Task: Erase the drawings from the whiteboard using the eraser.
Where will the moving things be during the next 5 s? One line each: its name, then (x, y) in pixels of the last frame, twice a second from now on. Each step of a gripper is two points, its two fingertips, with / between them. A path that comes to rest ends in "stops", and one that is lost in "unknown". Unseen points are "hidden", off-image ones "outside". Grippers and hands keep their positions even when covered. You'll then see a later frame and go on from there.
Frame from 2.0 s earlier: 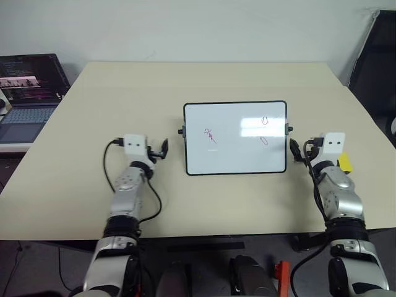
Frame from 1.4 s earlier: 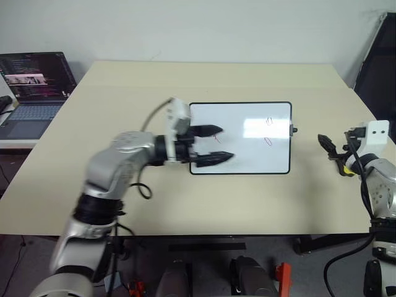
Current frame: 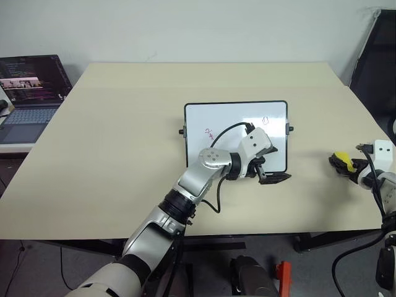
yellow and black eraser: (345, 165) (337, 144) (330, 119) (306, 104) (267, 112) (228, 120) (210, 126) (211, 139) (217, 153) (280, 114) (317, 132)
left gripper: (291, 176)/(278, 150) (269, 164)/(255, 139) (242, 151)/(228, 126) (214, 147)/(200, 122) (200, 153)/(186, 128) (186, 159)/(172, 134) (179, 162)/(165, 138) (179, 160)/(165, 135) (181, 158)/(168, 133) (187, 146)/(173, 120) (204, 145)/(192, 118)
right gripper: (329, 158)/(346, 157) (324, 137)/(339, 139) (315, 112)/(330, 115) (292, 99)/(307, 100) (257, 111)/(268, 107) (221, 123)/(228, 114) (205, 130)/(210, 118) (207, 144)/(211, 131) (212, 158)/(215, 146) (263, 118)/(276, 105) (298, 134)/(314, 124)

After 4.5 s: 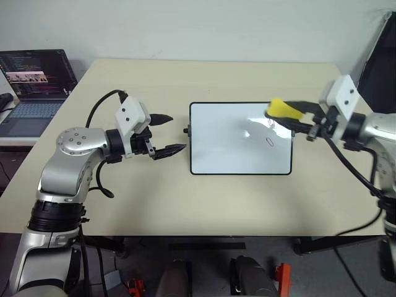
yellow and black eraser: (284, 111) (318, 132) (330, 140) (336, 136) (333, 133) (303, 104) (279, 112) (267, 121) (275, 118) (263, 126) (271, 125)
left gripper: (187, 145)/(173, 119) (204, 145)/(192, 118) (205, 145)/(194, 119) (206, 145)/(194, 118) (208, 145)/(196, 119) (213, 146)/(202, 120) stops
right gripper: (267, 115)/(280, 102) (299, 135)/(314, 125) (310, 143)/(326, 133) (317, 139)/(333, 129) (314, 136)/(330, 125) (287, 103)/(304, 97) (271, 115)/(284, 107) (259, 124)/(272, 117) (267, 122)/(280, 114) (256, 129)/(267, 121) (263, 128)/(276, 120)

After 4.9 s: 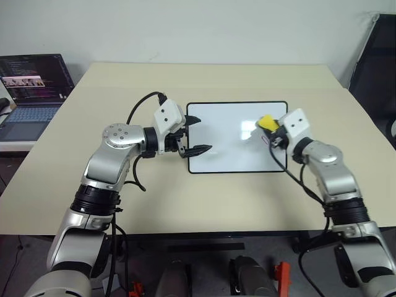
yellow and black eraser: (269, 124) (277, 126) (302, 123) (327, 118) (308, 111) (285, 123) (258, 152) (270, 139) (282, 147) (333, 161) (347, 164)
left gripper: (212, 146)/(202, 121) (213, 146)/(202, 121) (208, 147)/(198, 121) (204, 148)/(194, 121) (208, 148)/(198, 121) (210, 151)/(200, 125) (210, 153)/(200, 127) (210, 153)/(200, 127) (226, 151)/(216, 125) (276, 172)/(266, 143) (284, 180)/(275, 151)
right gripper: (260, 128)/(273, 120) (268, 129)/(282, 122) (288, 125)/(304, 117) (307, 121)/(325, 111) (291, 114)/(309, 104) (275, 126)/(290, 118) (249, 156)/(260, 147) (262, 142)/(274, 132) (272, 150)/(285, 140) (322, 159)/(337, 157) (335, 161)/(351, 161)

